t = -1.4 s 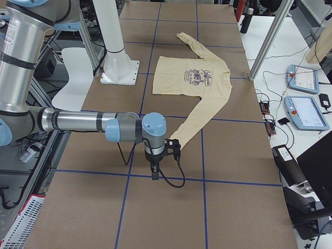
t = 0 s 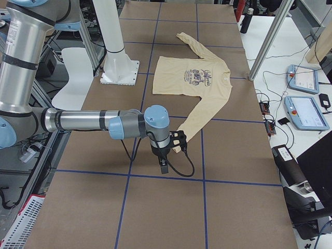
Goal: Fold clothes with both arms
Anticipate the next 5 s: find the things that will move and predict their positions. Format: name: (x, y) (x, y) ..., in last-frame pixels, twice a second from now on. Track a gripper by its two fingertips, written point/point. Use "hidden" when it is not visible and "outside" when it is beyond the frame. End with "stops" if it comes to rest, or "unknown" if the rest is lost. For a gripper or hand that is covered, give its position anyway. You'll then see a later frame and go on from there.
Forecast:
robot's right gripper: (162, 155)/(165, 172) (175, 145)/(182, 160) (178, 142)/(184, 158) (179, 136)/(182, 152) (180, 135)/(181, 149) (179, 139)/(180, 151) (178, 143)/(179, 153) (178, 145)/(178, 153) (178, 146)/(178, 152) (179, 140)/(179, 140) (191, 108)/(191, 108)

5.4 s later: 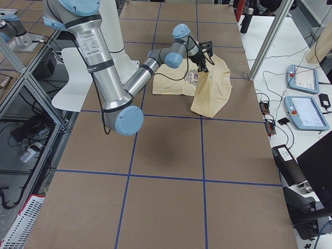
robot's left gripper: outside outside outside outside outside outside/(191, 2) (192, 9)/(187, 13) (190, 17)/(186, 22) (187, 25)/(183, 30) (182, 32)/(179, 35) (180, 34)/(177, 37)
robot's right gripper: (207, 72)/(207, 72) (218, 47)/(218, 47) (216, 40)/(216, 40) (214, 28)/(213, 31) (214, 18)/(210, 26) (211, 34)/(209, 42) (202, 63)/(203, 72) (191, 94)/(195, 106) (186, 108)/(189, 122) stops

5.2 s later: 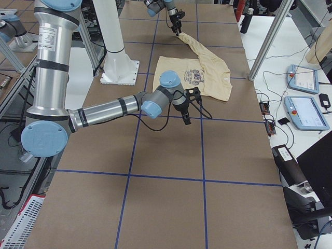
robot's left gripper: (180, 34)/(177, 37) (179, 36)/(179, 36) (180, 33)/(180, 34) (191, 35)/(191, 35) (203, 39)/(203, 39) (218, 56)/(218, 56) (217, 69)/(218, 72) (212, 65)/(212, 72) (198, 53)/(195, 59) (181, 43)/(177, 48) (165, 49)/(164, 53)
robot's right gripper: (186, 110)/(189, 123) (186, 110)/(189, 123) (186, 110)/(189, 123) (186, 110)/(189, 123) (186, 109)/(189, 123) (186, 109)/(190, 122) (187, 108)/(190, 122) (189, 102)/(192, 116) (185, 92)/(186, 104) (172, 83)/(170, 94) (162, 81)/(159, 92)

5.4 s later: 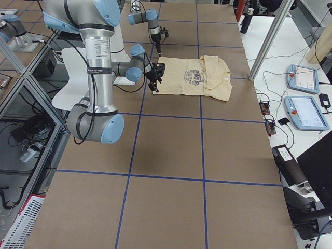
yellow long-sleeve printed shirt: (193, 77) (193, 77) (193, 77) (193, 77) (193, 77) (193, 77) (193, 77) (193, 77) (193, 77) (192, 74) (180, 71)
robot's left gripper: (160, 54)/(160, 57) (160, 57)/(160, 58) (159, 58)/(160, 59) (160, 59)/(160, 59) (160, 58)/(160, 58) (160, 58)/(160, 58) (160, 58)/(160, 58) (160, 58)/(160, 58) (160, 58)/(160, 58) (157, 52)/(157, 52) (145, 35)/(145, 35)
robot's right gripper: (161, 82)/(158, 92) (161, 82)/(158, 92) (160, 82)/(158, 92) (160, 82)/(158, 92) (160, 82)/(157, 92) (158, 86)/(155, 94) (155, 91)/(154, 96) (155, 92)/(153, 96) (154, 92)/(154, 92) (154, 84)/(154, 84) (140, 72)/(140, 72)

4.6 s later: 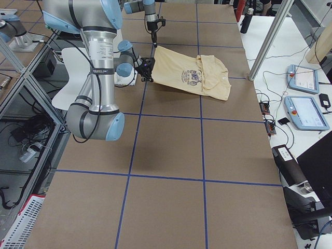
yellow long-sleeve printed shirt: (191, 74) (177, 71) (180, 73) (184, 75) (187, 75) (189, 76) stops
robot's left gripper: (156, 48)/(156, 48) (143, 34)/(143, 35) (155, 44)/(155, 44) (175, 39)/(175, 39) (192, 38)/(192, 38) (199, 48)/(199, 48) (201, 49)/(200, 51) (190, 42)/(188, 47) (178, 52)/(176, 57) (175, 58)/(174, 61) (174, 59)/(174, 59)
robot's right gripper: (152, 82)/(152, 82) (139, 70)/(139, 70) (156, 73)/(156, 73) (179, 71)/(179, 71) (192, 71)/(192, 71) (200, 83)/(199, 83) (204, 82)/(203, 86) (203, 78)/(203, 88) (200, 80)/(201, 90) stops

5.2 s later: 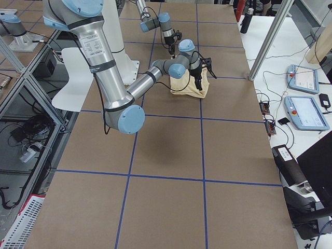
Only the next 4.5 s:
yellow long-sleeve printed shirt: (189, 77) (190, 75) (198, 67) (210, 63) stops
robot's left gripper: (174, 59)/(174, 59) (183, 54)/(183, 54) (211, 49)/(211, 49) (229, 45)/(229, 46) (227, 40)/(224, 45) (224, 37)/(220, 44) stops
robot's right gripper: (200, 80)/(201, 90) (200, 80)/(201, 90) (200, 79)/(200, 89) (199, 79)/(199, 89) (199, 72)/(198, 82) (202, 67)/(199, 75) (200, 72)/(199, 76) stops

